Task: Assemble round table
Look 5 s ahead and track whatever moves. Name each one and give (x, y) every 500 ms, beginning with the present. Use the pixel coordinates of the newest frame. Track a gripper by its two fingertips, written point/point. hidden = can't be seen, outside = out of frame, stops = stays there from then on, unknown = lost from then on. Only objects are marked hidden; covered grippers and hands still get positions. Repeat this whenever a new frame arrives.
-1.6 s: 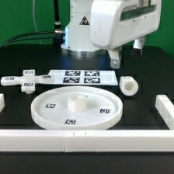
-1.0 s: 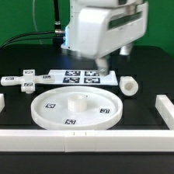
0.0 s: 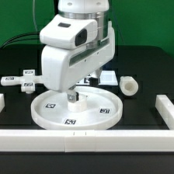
white round tabletop: (77, 109) (76, 109) (76, 110) (81, 110) (90, 111) (100, 111) (108, 112) (116, 112) stops
gripper: (75, 100)/(92, 87) (64, 110)/(81, 96) (68, 111)/(84, 98) (70, 110)/(81, 101) (77, 110)/(87, 101) (98, 112)/(105, 103) (110, 113)/(117, 103) (111, 114)/(119, 102) (102, 103)/(115, 90) (99, 82)/(119, 75) (104, 83)/(124, 76)

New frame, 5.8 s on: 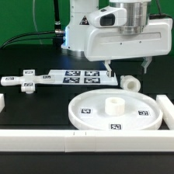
white cylindrical table leg: (130, 84) (130, 84) (130, 84) (130, 84) (130, 84) (130, 84) (129, 84) (130, 64) (132, 69) (138, 64) (136, 61)
gripper: (114, 76)/(140, 73) (112, 67)/(138, 69) (113, 68)/(138, 69) (114, 73)/(140, 73) (116, 79)/(141, 78) (116, 85)/(141, 85) (120, 85)/(136, 85) (120, 67)/(137, 66) (123, 71)/(140, 69) (131, 64)/(149, 62) (126, 60)/(145, 58)

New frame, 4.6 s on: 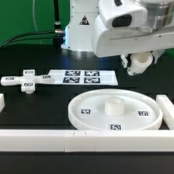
white cylindrical table leg: (139, 63) (135, 61) (128, 69) (115, 75) (113, 78) (121, 79) (119, 82) (118, 86) (116, 86) (114, 86) (114, 86)
gripper: (130, 65)/(148, 62) (124, 58)/(144, 56) (119, 65)/(139, 64) (106, 70)/(125, 68) (105, 73)/(124, 72) (112, 73)/(131, 72) (110, 77)/(129, 76) (109, 83)/(127, 81) (103, 83)/(131, 81) (96, 69)/(126, 67) (97, 69)/(127, 67)

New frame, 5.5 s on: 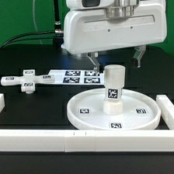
gripper: (103, 72)/(132, 67) (100, 78)/(129, 72) (102, 79)/(126, 73) (105, 78)/(123, 74) (106, 77)/(126, 76) (107, 75)/(124, 78) (110, 74)/(122, 79) (113, 74)/(115, 81) (117, 72)/(121, 82) (115, 73)/(130, 81) (108, 77)/(138, 78)

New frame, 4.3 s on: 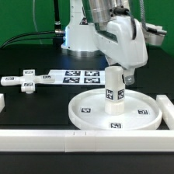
gripper: (117, 72)/(128, 82) (110, 75)/(134, 80) (107, 78)/(139, 77) (109, 81)/(139, 75) (111, 83)/(135, 74) (113, 86)/(125, 75) (115, 87)/(116, 75) (118, 87)/(115, 75) (116, 85)/(115, 77) (111, 85)/(119, 78) (108, 84)/(122, 79)

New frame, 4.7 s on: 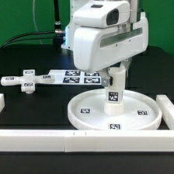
gripper: (109, 84)/(120, 78) (106, 84)/(123, 80) (105, 83)/(125, 81) (106, 81)/(125, 82) (108, 80)/(123, 84) (112, 79)/(120, 85) (119, 79)/(117, 86) (121, 77)/(119, 88) (119, 78)/(131, 86) (111, 80)/(136, 84) (109, 81)/(141, 81)

